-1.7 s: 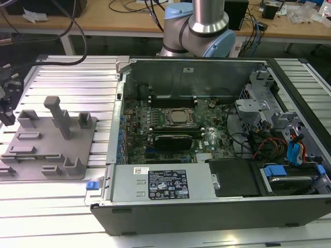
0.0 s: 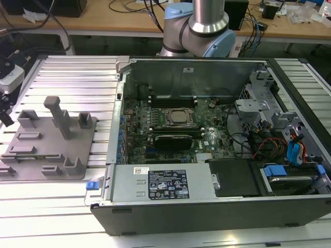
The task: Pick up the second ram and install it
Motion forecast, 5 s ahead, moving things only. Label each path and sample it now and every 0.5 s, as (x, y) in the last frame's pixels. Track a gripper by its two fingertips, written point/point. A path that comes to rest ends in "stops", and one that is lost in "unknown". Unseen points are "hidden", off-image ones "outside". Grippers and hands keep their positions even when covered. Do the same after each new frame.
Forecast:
gripper: (6, 134)/(6, 134) (5, 134)/(5, 134) (5, 135)/(5, 135) (5, 135)/(5, 135) (5, 136)/(5, 136) (5, 138)/(5, 138) (5, 138)/(5, 138) (7, 141)/(7, 141) (8, 144)/(8, 144) (9, 146)/(9, 146) (11, 149)/(11, 149)

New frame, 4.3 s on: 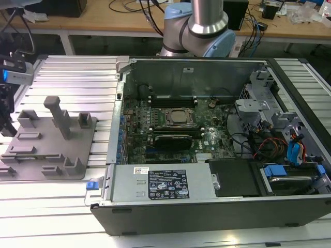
gripper: (8, 145)/(8, 145) (10, 148)/(10, 148) (13, 151)/(13, 151) (14, 154)/(14, 154) (15, 157)/(15, 157) (18, 160)/(18, 160) (19, 161)/(19, 161) (19, 160)/(19, 162) (21, 156)/(17, 166) (22, 158)/(18, 167) (23, 160)/(19, 169)

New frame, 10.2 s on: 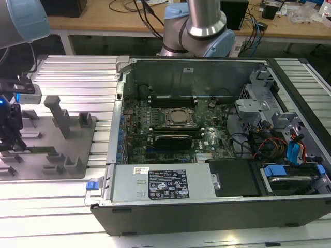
green RAM stick: (26, 150) (22, 145) (19, 140) (16, 137) (13, 133) (8, 127) (3, 120) (0, 115) (0, 111) (0, 105) (0, 100)
gripper: (18, 159)/(18, 159) (14, 154)/(14, 154) (10, 150)/(10, 150) (8, 147)/(8, 147) (4, 143)/(4, 143) (1, 139)/(1, 139) outside outside outside outside outside

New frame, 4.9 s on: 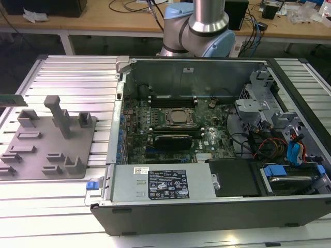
green RAM stick: (0, 101) (0, 96) (0, 93) (0, 93) (3, 93) (7, 93) (17, 93) (30, 93) (42, 93) (60, 93) (81, 93)
gripper: outside outside outside outside outside outside (6, 102)/(6, 102) (20, 102)/(20, 102) (35, 102)/(35, 102) (50, 102)/(50, 102) (69, 102)/(69, 102)

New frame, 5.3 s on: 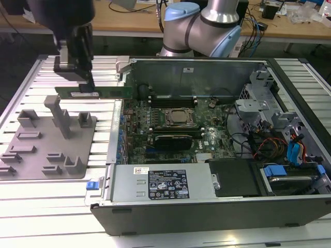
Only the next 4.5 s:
green RAM stick: (94, 93) (104, 92) (126, 92) (145, 93) (162, 93) (170, 92) (176, 92) (177, 95) stops
gripper: (83, 101)/(83, 101) (98, 101)/(98, 101) (117, 101)/(117, 101) (139, 101)/(139, 101) (156, 101)/(156, 101) (167, 101)/(167, 101) (169, 99)/(169, 99) (170, 101)/(170, 101) (171, 103)/(171, 103) (171, 104)/(171, 104)

